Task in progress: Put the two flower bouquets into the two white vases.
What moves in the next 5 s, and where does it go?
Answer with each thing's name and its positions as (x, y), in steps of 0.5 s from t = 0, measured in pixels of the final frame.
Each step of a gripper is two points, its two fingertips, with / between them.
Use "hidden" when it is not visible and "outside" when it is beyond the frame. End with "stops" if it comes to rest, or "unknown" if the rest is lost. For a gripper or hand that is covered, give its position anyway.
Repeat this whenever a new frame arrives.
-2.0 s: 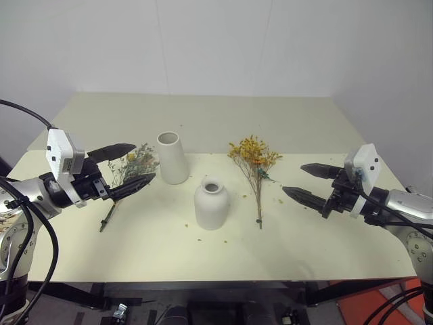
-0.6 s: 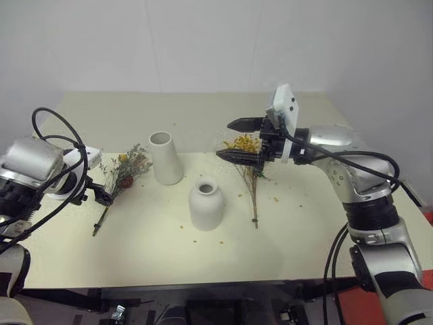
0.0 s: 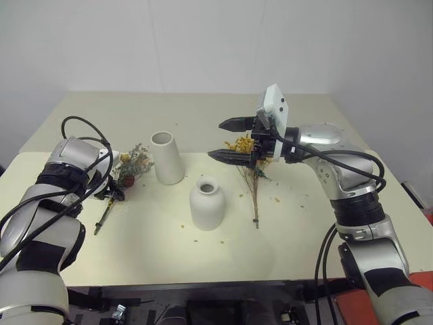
green mixed bouquet with pine cone: (126, 177) (108, 166) (126, 34) (156, 39) (169, 65) (164, 85) (159, 93) (168, 112) (158, 119) stops
left gripper: (122, 195)/(124, 199) (110, 182)/(113, 185) (133, 62)/(137, 66) (161, 68)/(165, 70) (167, 91)/(171, 93) (160, 109)/(164, 112) (156, 120)/(160, 123) (141, 111)/(164, 121) (137, 94)/(168, 116) (187, 108)/(203, 140) (220, 135)/(227, 163)
right gripper: (219, 126)/(208, 154) (219, 124)/(208, 152) (204, 118)/(194, 142) (206, 124)/(195, 147) (207, 124)/(196, 147) (209, 124)/(198, 148) (210, 126)/(199, 148) (211, 127)/(201, 149) (220, 129)/(209, 152) (242, 145)/(234, 165) (256, 170)/(252, 175)

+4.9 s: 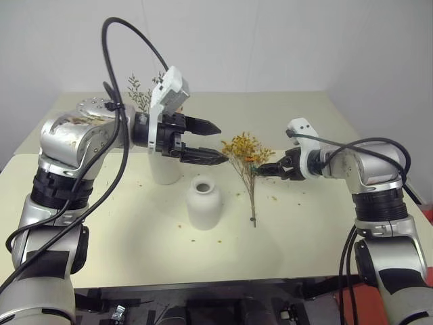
yellow flower bouquet: (251, 171) (249, 170) (248, 168) (261, 111) (264, 35) (204, 64) (194, 74) (187, 88) (177, 103) (168, 96) (167, 115)
left gripper: (221, 131)/(229, 159) (216, 150)/(220, 177) (210, 151)/(213, 178) (196, 152)/(198, 181) (173, 154)/(175, 185) (169, 163)/(170, 195) (172, 164)/(172, 196) (175, 165)/(174, 198) stops
right gripper: (258, 167)/(254, 171) (249, 182)/(246, 188) (248, 183)/(245, 187) (262, 129)/(259, 132) (250, 68)/(246, 70) (205, 113)/(201, 115) (197, 124)/(194, 126) (192, 136)/(189, 139) (191, 152)/(188, 156) (183, 144)/(179, 147) (189, 138)/(176, 157)

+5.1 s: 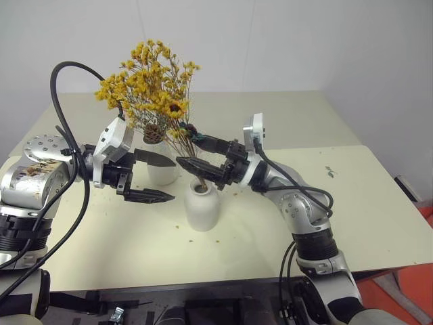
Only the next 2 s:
yellow flower bouquet: (166, 119) (180, 133) (210, 148) stops
left gripper: (176, 165)/(175, 197) (179, 162)/(179, 196) (183, 160)/(181, 193) (165, 164)/(169, 194) (155, 167)/(162, 197)
right gripper: (190, 137)/(176, 158) (203, 142)/(189, 162) (227, 152)/(213, 179) (271, 158)/(259, 184) (295, 163)/(283, 189)

